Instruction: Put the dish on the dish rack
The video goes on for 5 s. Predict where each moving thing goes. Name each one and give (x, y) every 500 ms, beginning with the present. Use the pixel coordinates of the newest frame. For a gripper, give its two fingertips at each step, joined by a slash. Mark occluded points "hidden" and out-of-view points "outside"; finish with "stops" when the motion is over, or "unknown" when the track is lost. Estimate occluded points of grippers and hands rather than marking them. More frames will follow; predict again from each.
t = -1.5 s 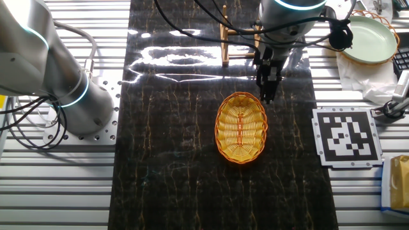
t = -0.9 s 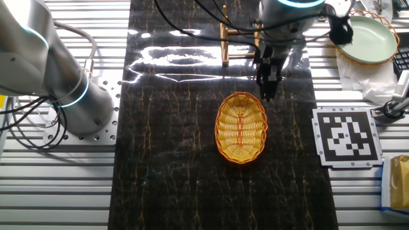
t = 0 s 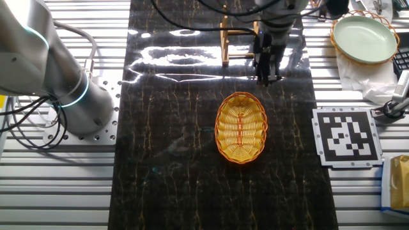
gripper: (261, 85)/(262, 87) (260, 88)/(260, 88) (256, 89)/(256, 89) (246, 86)/(246, 86) (240, 88)/(240, 91) (238, 86)/(240, 96) (238, 90)/(239, 95) stops

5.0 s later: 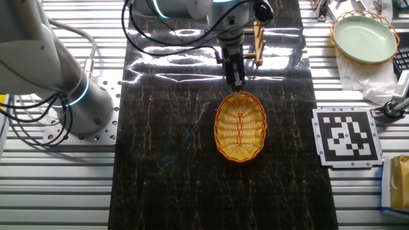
oval yellow wicker dish: (240, 127) (244, 126) (249, 125) (250, 119) (248, 109) (253, 96) (264, 74) (268, 56) (269, 50) (271, 43) (270, 39)
gripper: (237, 93)/(238, 96) (240, 94)/(240, 95) (243, 91)/(243, 92) (246, 81)/(246, 81) (246, 67)/(246, 68) (253, 53)/(254, 53) (269, 32)/(269, 32) (277, 15)/(277, 15) (278, 10)/(278, 11) (279, 3)/(279, 4) (279, 2)/(279, 2)

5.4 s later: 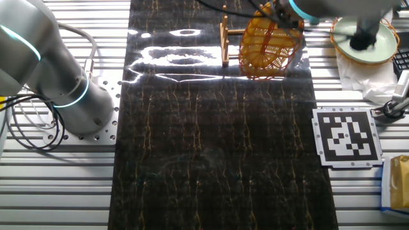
oval yellow wicker dish: (272, 40) (272, 42) (275, 44) (281, 45) (283, 45) (280, 41) (282, 32) (284, 23) (289, 13) (294, 11) (297, 18)
gripper: (280, 2)/(280, 2) (278, 2)/(278, 3) (279, 3)/(279, 3) (279, 4)/(279, 4) (279, 4)/(279, 4) (280, 2)/(280, 3) outside outside outside outside outside

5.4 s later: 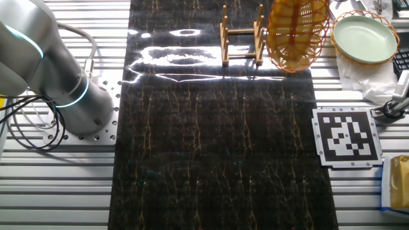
oval yellow wicker dish: (298, 26) (294, 24) (286, 20) (276, 15) (269, 12) (266, 9) (264, 4) (263, 2) (263, 2) (262, 4) hidden

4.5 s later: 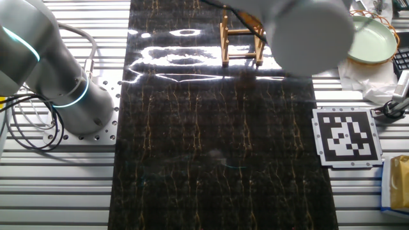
oval yellow wicker dish: (262, 4) hidden hidden (268, 4) (270, 6) (274, 8) (273, 7) (268, 4) (263, 1) (261, 0) hidden

